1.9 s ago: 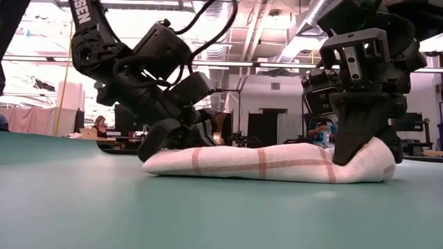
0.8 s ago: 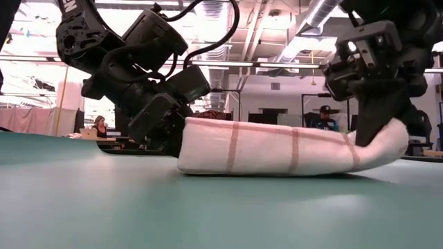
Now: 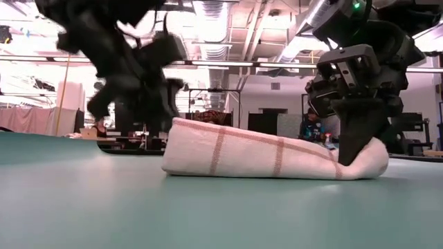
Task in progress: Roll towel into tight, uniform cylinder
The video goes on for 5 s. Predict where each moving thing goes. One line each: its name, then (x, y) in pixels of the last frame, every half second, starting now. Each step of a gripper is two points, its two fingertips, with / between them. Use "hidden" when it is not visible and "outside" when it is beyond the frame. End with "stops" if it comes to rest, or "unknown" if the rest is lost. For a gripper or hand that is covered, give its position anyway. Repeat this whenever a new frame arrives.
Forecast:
white towel with red stripes: (267, 154) (267, 154) (268, 156) (274, 161) (274, 161) (272, 159) (271, 158) (266, 161) (262, 163) (261, 162) (258, 162)
left gripper: (168, 136)/(176, 133) (177, 113)/(184, 108) (213, 132)/(219, 128) (197, 153)/(203, 150) (184, 158)/(190, 156) (183, 158)/(188, 156) (182, 158)/(187, 156) (175, 158)/(181, 156) (191, 149)/(196, 147) (221, 146)/(227, 142) (219, 162)/(224, 160)
right gripper: (343, 166)/(350, 160) (343, 166)/(350, 160) (343, 166)/(350, 160) (341, 165)/(349, 159) (331, 154)/(339, 148) (318, 124)/(318, 119) (324, 100)/(320, 96) (332, 136)/(325, 131) (333, 165)/(324, 159) (331, 156)/(323, 151) (333, 134)/(321, 128)

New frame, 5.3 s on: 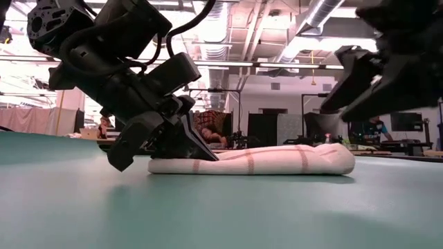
white towel with red stripes: (253, 161) (251, 162) (250, 162) (253, 163) (244, 162) (235, 160) (238, 158) (235, 157) (223, 158) (210, 157) (197, 155)
left gripper: (214, 162)/(219, 160) (214, 162)/(219, 160) (214, 162)/(220, 160) (215, 164)/(220, 162) (208, 162)/(215, 159) (199, 159)/(207, 156) (186, 156)/(194, 153) (173, 157)/(181, 153) (159, 161)/(168, 157) (156, 150)/(165, 146) (160, 129)/(167, 125)
right gripper: (342, 119)/(321, 110) (328, 166)/(310, 145) (316, 171)/(317, 151) (326, 170)/(326, 149) (315, 158)/(317, 144) (301, 147)/(307, 141) (303, 152)/(308, 146) (300, 156)/(306, 149) (292, 158)/(298, 151) (282, 158)/(287, 151) (270, 158)/(276, 151)

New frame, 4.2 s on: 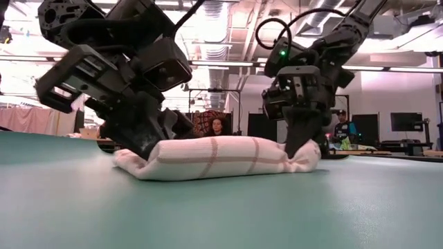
white towel with red stripes: (218, 158) (205, 156) (192, 154) (181, 153) stops
left gripper: (154, 163)/(163, 159) (157, 142)/(166, 138) (161, 120)/(168, 116) (165, 106)/(171, 102) (172, 119)/(179, 115) (179, 132)/(187, 129) (186, 122)/(192, 119) (169, 130)/(176, 128) (159, 129)/(165, 127) (165, 99)/(172, 95) (160, 150)/(167, 147)
right gripper: (289, 158)/(294, 151) (277, 158)/(283, 151) (265, 158)/(271, 151) (256, 158)/(262, 151) stops

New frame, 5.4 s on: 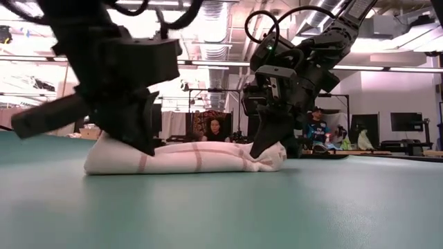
white towel with red stripes: (183, 157) (175, 156) (173, 155) (173, 154) (167, 158) (157, 160) (148, 159) (145, 159) (144, 160) (138, 159) (162, 159)
left gripper: (150, 157)/(155, 154) (139, 157)/(144, 154) (137, 157)/(142, 154) (136, 156)/(141, 154) (135, 155)/(140, 152) (120, 154)/(126, 151) (107, 152)/(113, 150) (105, 152)/(110, 149) (103, 151)/(109, 149) (105, 151)/(111, 149) (113, 154)/(119, 151)
right gripper: (253, 158)/(258, 152) (243, 149)/(248, 143) (230, 126)/(229, 121) (249, 134)/(240, 131) (239, 146)/(232, 143) (231, 150)/(225, 147) (231, 124)/(223, 120) (229, 136)/(218, 125) (225, 167)/(211, 147) (211, 165)/(215, 147) (245, 163)/(248, 145)

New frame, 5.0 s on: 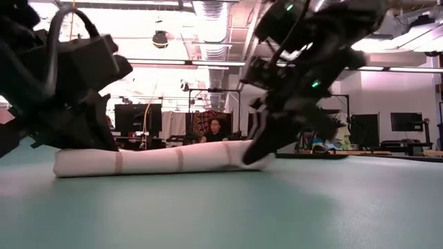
white towel with red stripes: (162, 159) (167, 154) (165, 158) (165, 159) (164, 158) (162, 158) (158, 160) (159, 158) (170, 152) (177, 150) (185, 156)
left gripper: (113, 154)/(119, 151) (112, 153)/(121, 149) (71, 152)/(82, 148) (66, 129)/(77, 124) (50, 109)/(63, 104) (43, 101)/(55, 96) (0, 178)/(65, 154) (60, 178)/(91, 144) (75, 146)/(90, 129) (85, 135)/(96, 123) (106, 149)/(115, 138)
right gripper: (245, 163)/(248, 145) (263, 124)/(270, 114) (276, 137)/(283, 130) (280, 157)/(286, 149) (278, 157)/(284, 149) (277, 157)/(282, 149) (271, 157)/(277, 149) (270, 157)/(276, 149) (269, 156)/(274, 148) stops

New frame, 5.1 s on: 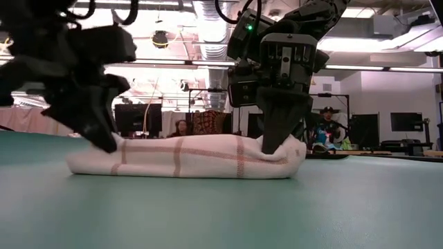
white towel with red stripes: (187, 158) (182, 150) (178, 142) (167, 151) (164, 153) (162, 151) (158, 155) (155, 158) (157, 159) (162, 158) (165, 156)
left gripper: (111, 153)/(119, 142) (105, 156)/(112, 144) (99, 159)/(106, 147) (95, 160)/(102, 148) (93, 160)/(100, 149) (88, 161)/(96, 149) (85, 161)/(95, 149) (85, 161)/(95, 149) (86, 161)/(95, 149) (86, 161)/(95, 149) (88, 157)/(97, 145)
right gripper: (267, 154)/(272, 147) (255, 128)/(258, 121) (243, 102)/(244, 94) (243, 133)/(242, 124) (244, 136)/(243, 128) (241, 107)/(239, 101) (237, 127)/(226, 121) (237, 158)/(223, 150) (249, 165)/(231, 155) (267, 163)/(242, 151) (273, 159)/(245, 145)

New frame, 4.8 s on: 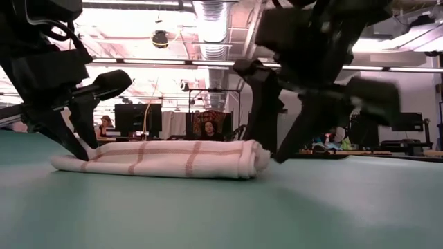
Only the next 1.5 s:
white towel with red stripes: (165, 158) (165, 153) (166, 149) (166, 145)
left gripper: (87, 161)/(96, 149) (90, 151)/(100, 140) (94, 141)/(105, 132) (98, 131)/(109, 123)
right gripper: (278, 163)/(248, 149) (264, 154)/(241, 137) (251, 146)/(234, 125) (237, 138)/(228, 113)

